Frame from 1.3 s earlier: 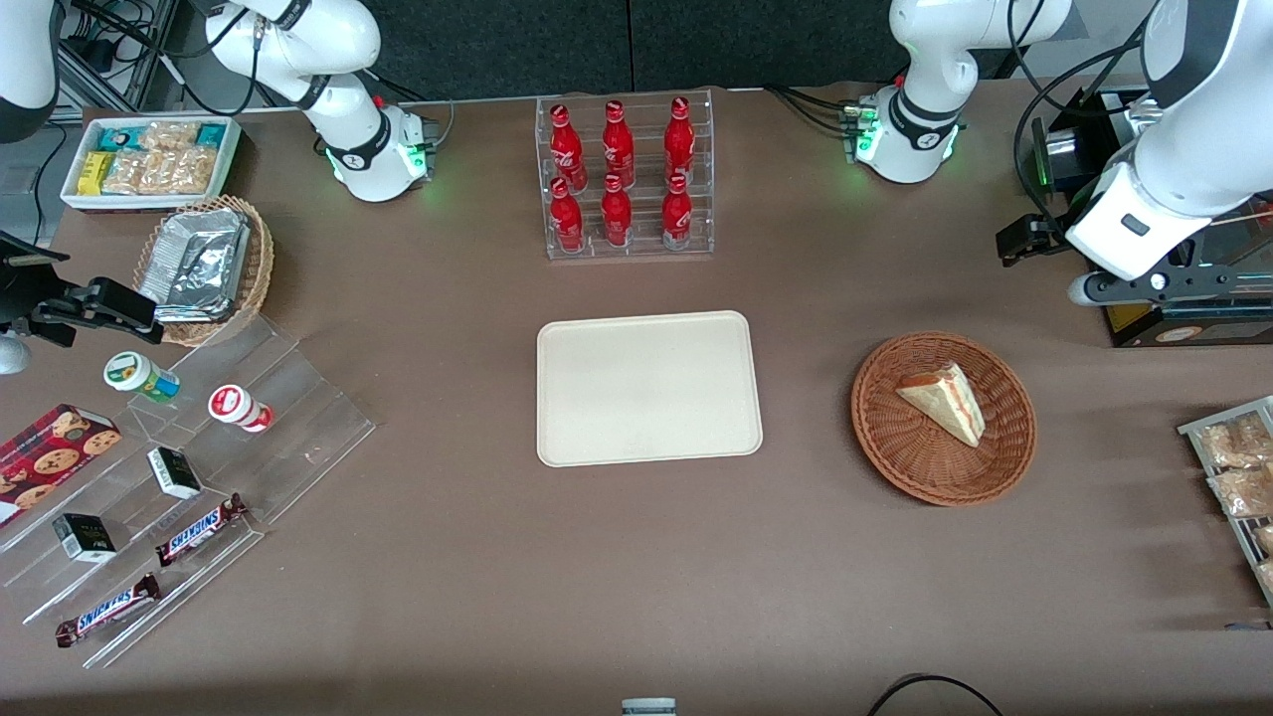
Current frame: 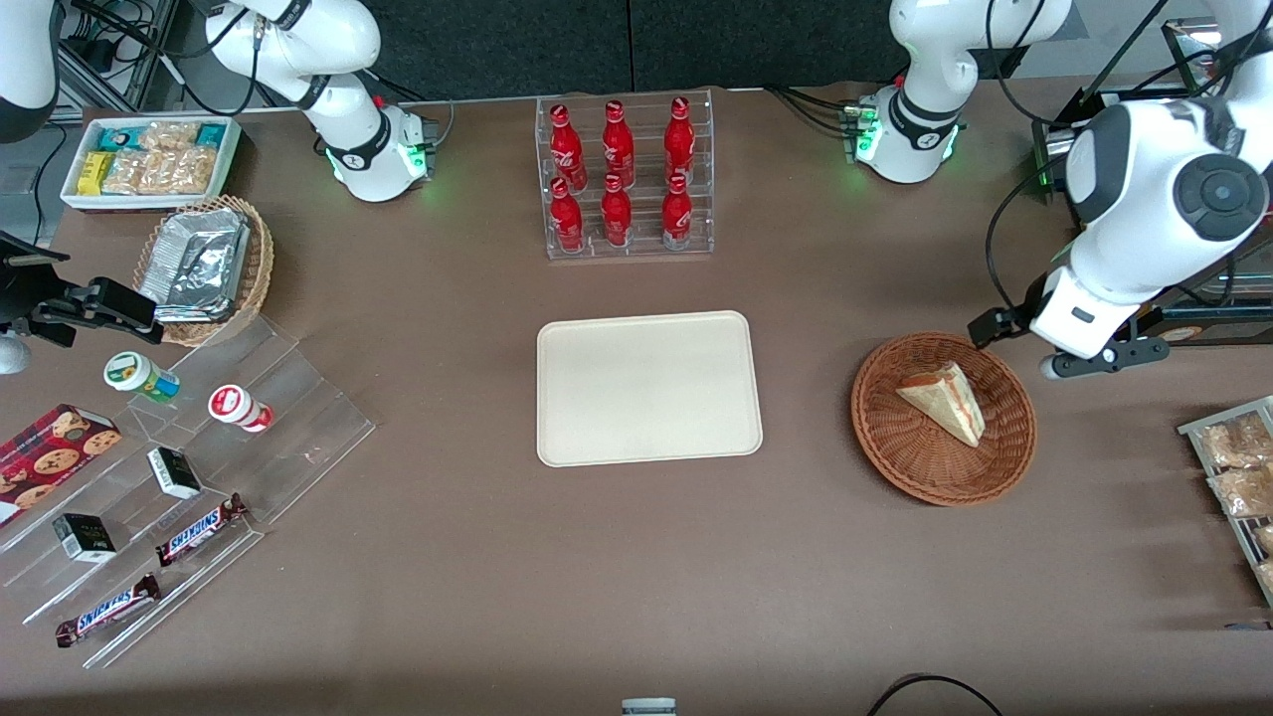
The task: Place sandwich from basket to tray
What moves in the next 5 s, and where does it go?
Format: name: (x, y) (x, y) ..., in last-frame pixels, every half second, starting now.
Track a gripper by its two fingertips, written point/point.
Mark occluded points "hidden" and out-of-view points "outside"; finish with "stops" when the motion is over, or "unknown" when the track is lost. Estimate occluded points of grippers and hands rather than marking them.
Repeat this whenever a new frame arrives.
triangular sandwich: (947, 402) (947, 402) (947, 402) (947, 402) (948, 403) (938, 403) (863, 398) (769, 397) (693, 400) (662, 398) (658, 395)
gripper: (979, 344)/(1042, 331) (961, 393)/(1007, 363) (944, 407)/(982, 373) (934, 406)/(968, 372) (939, 394)/(949, 383) (942, 391)/(949, 384) (869, 378)/(877, 374) (760, 370)/(769, 368) (680, 379)/(688, 378) (656, 374)/(665, 374) (657, 374)/(666, 373)

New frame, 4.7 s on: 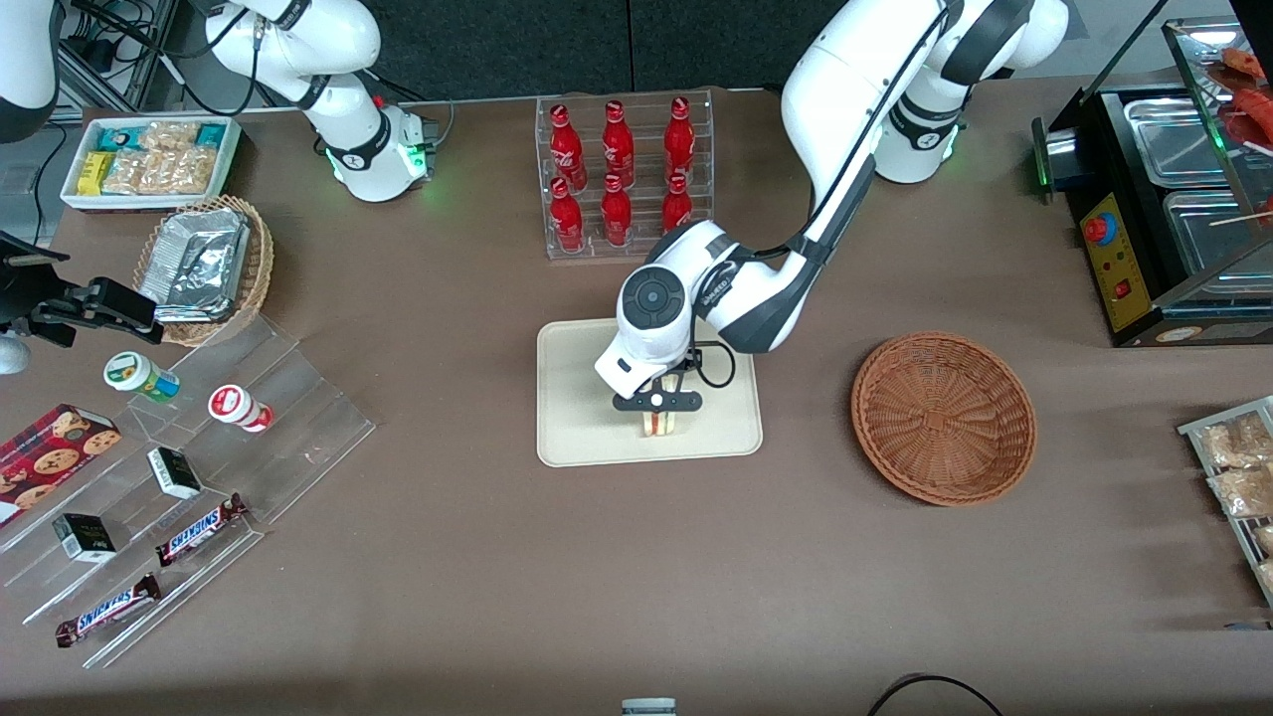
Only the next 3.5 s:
gripper: (656, 373)/(664, 373) (658, 374)/(666, 374) (643, 364)/(662, 364) (628, 364)/(679, 365) (625, 371)/(677, 372) (654, 371)/(711, 373) (744, 402)/(806, 400) (842, 399)/(907, 398)

